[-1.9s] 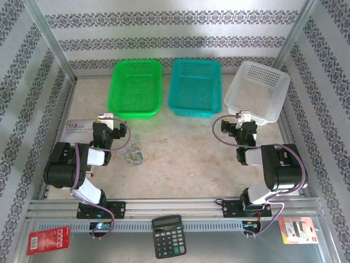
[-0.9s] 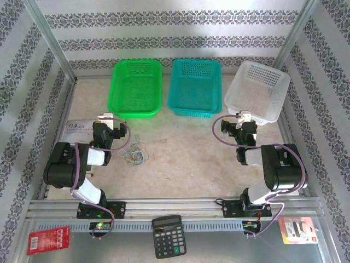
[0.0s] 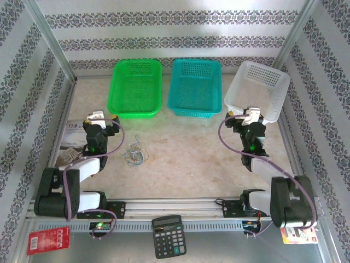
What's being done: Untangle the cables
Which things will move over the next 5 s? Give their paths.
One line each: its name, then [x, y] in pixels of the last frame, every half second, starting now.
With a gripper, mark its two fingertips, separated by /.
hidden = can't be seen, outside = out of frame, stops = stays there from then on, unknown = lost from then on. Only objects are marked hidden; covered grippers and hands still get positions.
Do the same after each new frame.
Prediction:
white cable: [134, 153] [134, 153] [134, 153] [134, 153] [134, 153] [144, 154] [161, 152] [160, 152] stops
blue cable: [135, 155] [135, 155] [135, 155] [135, 155] [135, 155] [145, 156] [162, 155] [159, 155] stops
thin yellow cable: [137, 155] [137, 155] [137, 155] [137, 155] [137, 155] [148, 156] [162, 156] stops
short orange wire: [138, 156] [138, 156] [138, 156] [138, 156] [138, 156] [149, 157] [164, 158] stops
robot's left gripper: [93, 118]/[113, 116] [80, 111]/[100, 102] [101, 129]/[117, 120] [108, 142]/[122, 131] [116, 152]/[131, 142] [135, 151]/[151, 144] [152, 141]/[168, 136] [132, 133]/[149, 126] [119, 132]/[135, 123] [119, 135]/[134, 126] [120, 136]/[134, 127]
robot's right gripper: [232, 112]/[252, 113] [242, 113]/[258, 121] [187, 133]/[202, 132] [164, 149]/[180, 143] [177, 141]/[195, 137] [190, 134]/[208, 133] [194, 134]/[212, 133] [173, 148]/[185, 142] [155, 149]/[165, 142] [155, 150]/[161, 145] [158, 148]/[159, 146]

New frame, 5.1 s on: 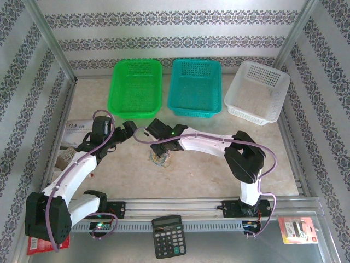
white cable: [160, 155] [161, 152] [165, 146] [172, 144] [165, 144] [166, 138] [165, 128] [171, 122] [179, 130] [174, 134] [171, 137]
blue cable: [159, 157] [159, 155] [165, 150] [173, 146] [165, 146] [166, 140] [165, 135] [171, 138] [182, 147] [178, 150] [177, 151]
thin yellow cable: [162, 157] [162, 155] [162, 150] [171, 147] [164, 148] [165, 141] [165, 136] [171, 137] [180, 147] [174, 150] [174, 151]
short orange wire: [164, 158] [164, 156] [164, 150] [172, 148] [165, 148] [166, 142] [166, 137] [172, 140] [182, 151] [175, 153] [174, 154]
robot's left gripper: [120, 136]/[134, 127] [121, 137]/[136, 128] [132, 138]/[144, 133] [151, 140]/[164, 143] [155, 132]/[169, 136] [163, 133]/[171, 135] [162, 142]/[169, 143] [163, 147]/[167, 148] [159, 143]/[168, 145] [158, 134]/[169, 138] [166, 133]/[176, 137]
robot's right gripper: [158, 147]/[159, 147] [157, 136]/[157, 136] [161, 123]/[161, 123] [161, 115]/[161, 115] [160, 116]/[160, 116] [158, 115]/[158, 115] [165, 89]/[165, 89] [170, 67]/[170, 67] [171, 81]/[171, 81] [168, 88]/[168, 88] [158, 95]/[159, 95]

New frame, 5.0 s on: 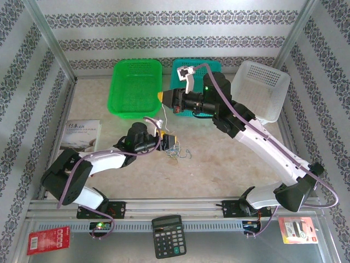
white cable: [171, 137] [171, 131] [171, 130] [170, 131] [169, 132] [166, 135] [164, 135] [163, 133] [161, 127] [162, 124] [164, 117]
blue cable: [177, 151] [174, 156] [172, 155] [170, 154] [168, 153] stops
thin yellow cable: [174, 151] [172, 155] [169, 154] [166, 153] [163, 151] [161, 150] stops
short orange wire: [174, 154] [173, 158] [171, 158] [169, 157] [167, 156] stops
robot's left gripper: [166, 133]/[176, 137] [169, 144]/[171, 145] [167, 144]/[172, 146] [158, 144]/[167, 147] [152, 123]/[164, 132] [168, 108]/[176, 116] [174, 111]/[176, 113] [172, 106]/[172, 106] [169, 91]/[169, 91] [171, 88]/[171, 88] [172, 77]/[172, 77]
robot's right gripper: [159, 95]/[159, 95] [168, 67]/[168, 67] [175, 61]/[175, 61] [173, 82]/[173, 82] [173, 83]/[173, 83] [165, 92]/[165, 92] [162, 96]/[162, 96] [173, 97]/[181, 96] [173, 141]/[184, 136] [162, 149]/[173, 141] [162, 145]/[165, 143]

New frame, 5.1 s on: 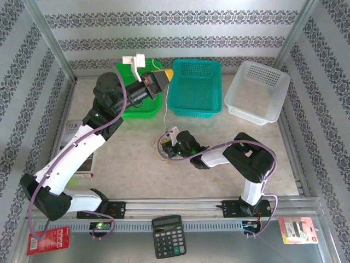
white cable: [165, 116] [166, 106] [164, 94] [155, 85] [146, 78] [144, 78] [146, 79] [147, 85] [151, 86] [155, 89] [161, 94]
blue cable: [167, 151] [167, 150] [168, 150] [171, 150] [170, 148] [170, 147] [170, 148] [167, 148] [167, 149] [168, 145] [168, 141]
thin yellow cable: [161, 147] [160, 146] [161, 146] [162, 146] [161, 143] [161, 143] [161, 144] [160, 146] [159, 145] [161, 140] [164, 135]
short orange wire: [165, 155] [165, 153] [165, 153] [166, 153] [166, 153] [166, 153] [166, 154] [166, 155] [166, 155] [166, 150] [166, 144]
robot's left gripper: [172, 72]/[172, 72] [174, 48]/[174, 48] [166, 27]/[166, 27] outside outside outside outside outside [137, 4]/[137, 4] [143, 6]/[143, 6] [143, 25]/[143, 25]
robot's right gripper: [163, 144]/[164, 143] [162, 141]/[164, 139] [165, 149]/[170, 146] [166, 149]/[171, 147] [167, 149]/[171, 147] [166, 149]/[172, 147] [167, 151]/[174, 148] [166, 146]/[176, 140] [155, 128]/[166, 121] [150, 122]/[156, 118] [155, 112]/[156, 112]

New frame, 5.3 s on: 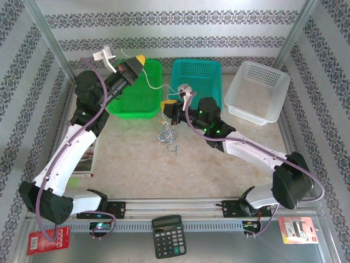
white cable: [164, 96] [167, 106] [170, 116] [171, 121] [171, 122] [171, 121] [173, 123] [174, 122] [173, 118] [172, 111] [170, 102]
blue cable: [168, 138] [170, 140] [172, 142] [172, 144] [171, 143] [171, 141] [169, 138] [170, 135] [173, 130] [177, 133] [179, 142]
thin yellow cable: [165, 132] [167, 134] [169, 136] [169, 138] [169, 137] [171, 135] [170, 133] [171, 130] [171, 125] [169, 117] [166, 110]
short orange wire: [166, 141] [167, 142] [169, 144] [169, 145] [169, 145] [171, 144] [170, 142] [170, 139] [171, 136] [169, 144] [164, 161]
robot's left gripper: [143, 57]/[143, 57] [141, 87]/[141, 87] [152, 106]/[154, 107] [164, 117]/[167, 119] [166, 118]/[169, 121] [169, 117]/[169, 117] [168, 114]/[168, 114] [169, 109]/[169, 109] [169, 106]/[169, 106] [168, 91]/[168, 91] [162, 74]/[162, 74]
robot's right gripper: [162, 104]/[162, 104] [168, 106]/[168, 106] [167, 107]/[167, 107] [166, 107]/[166, 107] [165, 108]/[165, 108] [162, 110]/[162, 110] [179, 115]/[188, 111] [173, 138]/[183, 133] [169, 129]/[175, 126] [179, 139]/[179, 139] [181, 150]/[187, 148]

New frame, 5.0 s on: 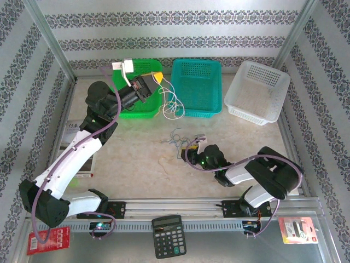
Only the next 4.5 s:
white cable: [170, 102] [170, 105] [170, 107] [170, 107] [171, 107] [173, 95] [162, 89] [160, 88] [157, 87] [155, 86]
thin yellow cable: [166, 110] [166, 114] [167, 119] [168, 119] [169, 120] [172, 139] [170, 147] stops
robot's left gripper: [162, 74]/[162, 74] [163, 81]/[163, 81] [163, 83]/[163, 83] [165, 82]/[165, 82] [166, 82]/[166, 82] [165, 66]/[165, 66] [159, 60]/[159, 60] [146, 57]/[146, 57] [148, 62]/[148, 62] [143, 36]/[143, 36]
robot's right gripper: [181, 149]/[187, 148] [181, 140]/[190, 136] [180, 129]/[189, 123] [178, 123]/[186, 119] [178, 116]/[178, 116] [185, 140]/[185, 140] [183, 144]/[188, 143] [185, 142]/[194, 141] [183, 126]/[193, 122] [183, 129]/[193, 125]

